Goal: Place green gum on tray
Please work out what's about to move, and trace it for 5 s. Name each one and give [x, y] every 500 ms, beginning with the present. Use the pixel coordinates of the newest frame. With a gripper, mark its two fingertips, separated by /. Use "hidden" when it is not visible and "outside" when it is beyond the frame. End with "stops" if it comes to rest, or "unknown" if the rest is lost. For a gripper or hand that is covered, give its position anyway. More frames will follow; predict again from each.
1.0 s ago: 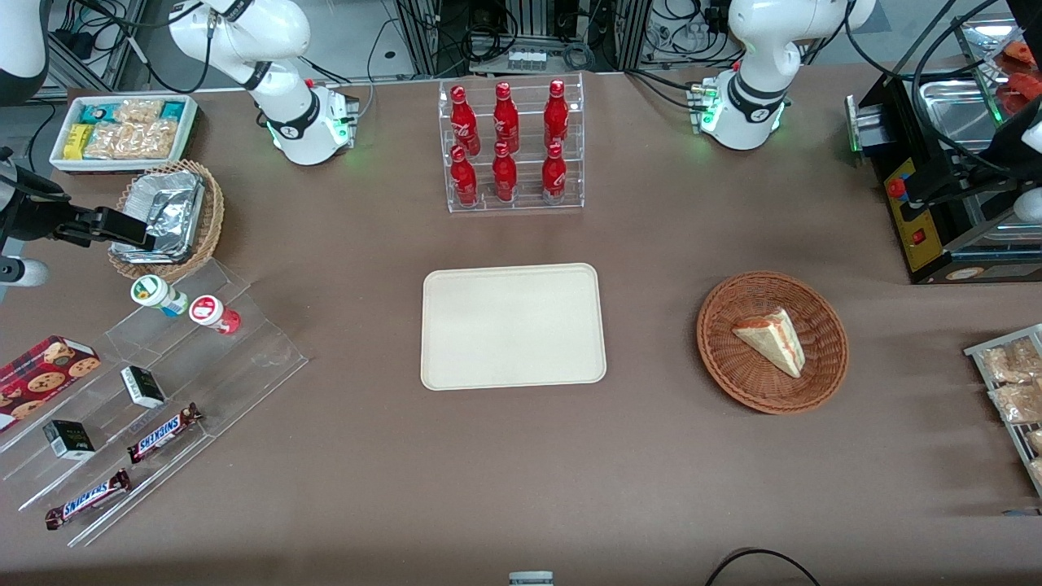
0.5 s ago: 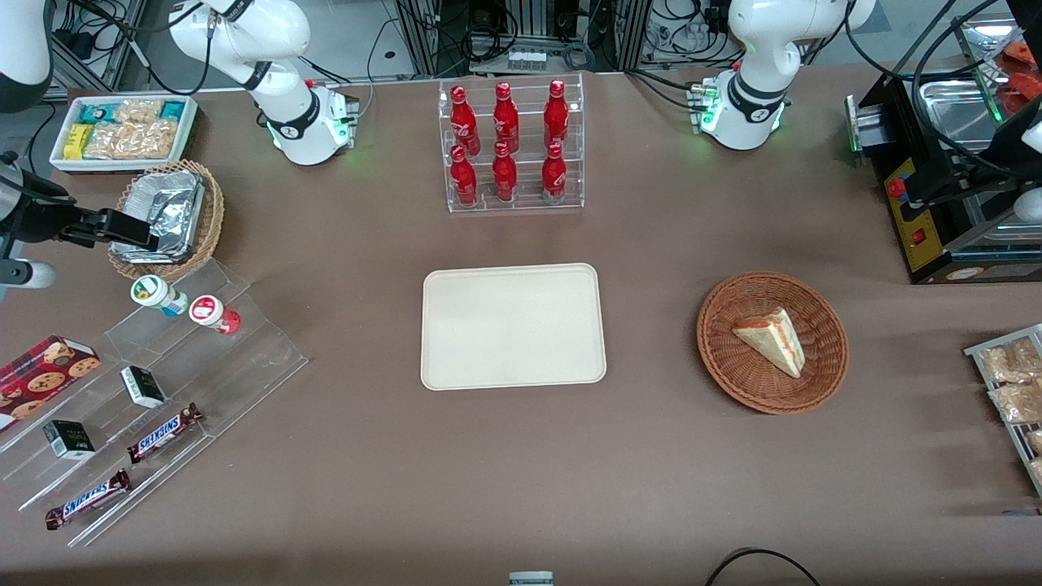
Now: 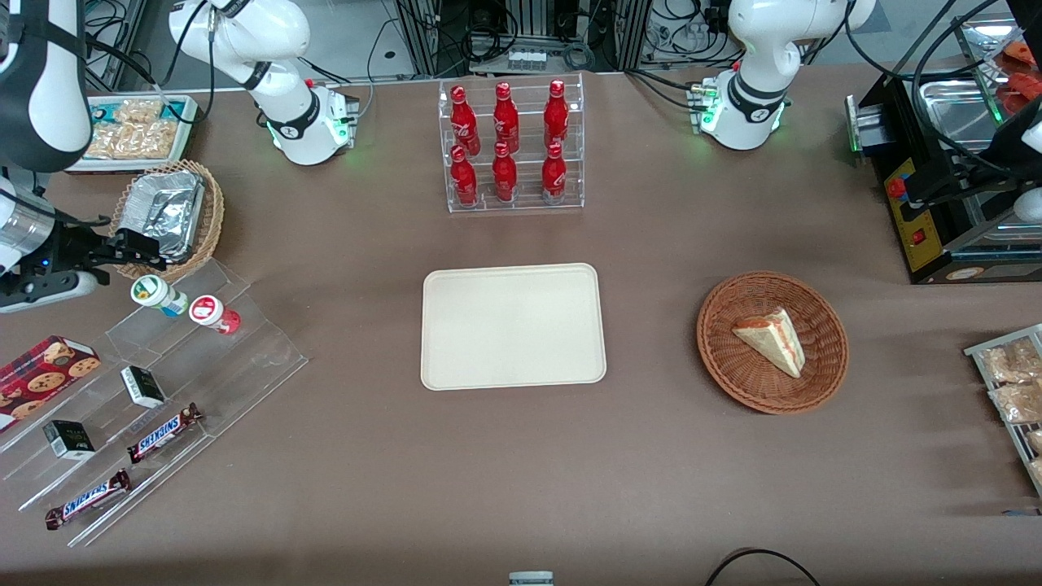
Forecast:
green gum canister: [158, 295] [158, 295] [158, 295] [155, 294] [151, 292] [162, 278] [174, 265] hidden hidden hidden hidden
gripper: [110, 280]/[162, 267] [108, 304]/[155, 276] [127, 305]/[172, 279] [131, 306]/[176, 279] [142, 303]/[169, 286] [118, 288]/[146, 267] [215, 267]/[246, 249] [363, 270]/[395, 261] [474, 302]/[503, 300] [493, 317]/[520, 316] [499, 317]/[526, 315]

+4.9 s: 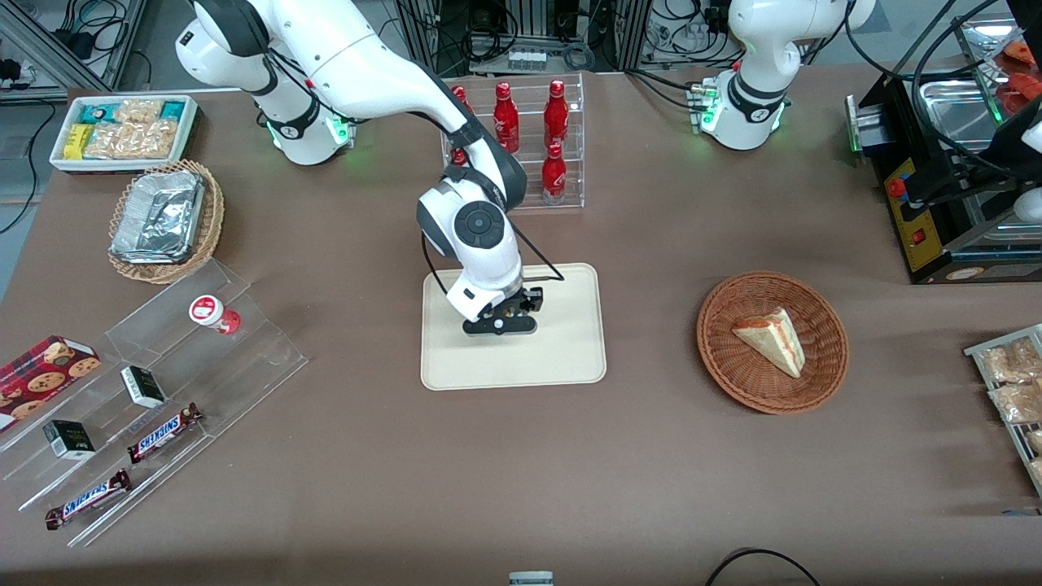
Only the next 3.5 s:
gripper: [499, 316]/[526, 315] [492, 317]/[532, 315] [462, 310]/[509, 311] [354, 271]/[405, 270] [224, 251]/[276, 248] [112, 239]/[165, 239] [80, 243]/[133, 240] [76, 247]/[135, 243]

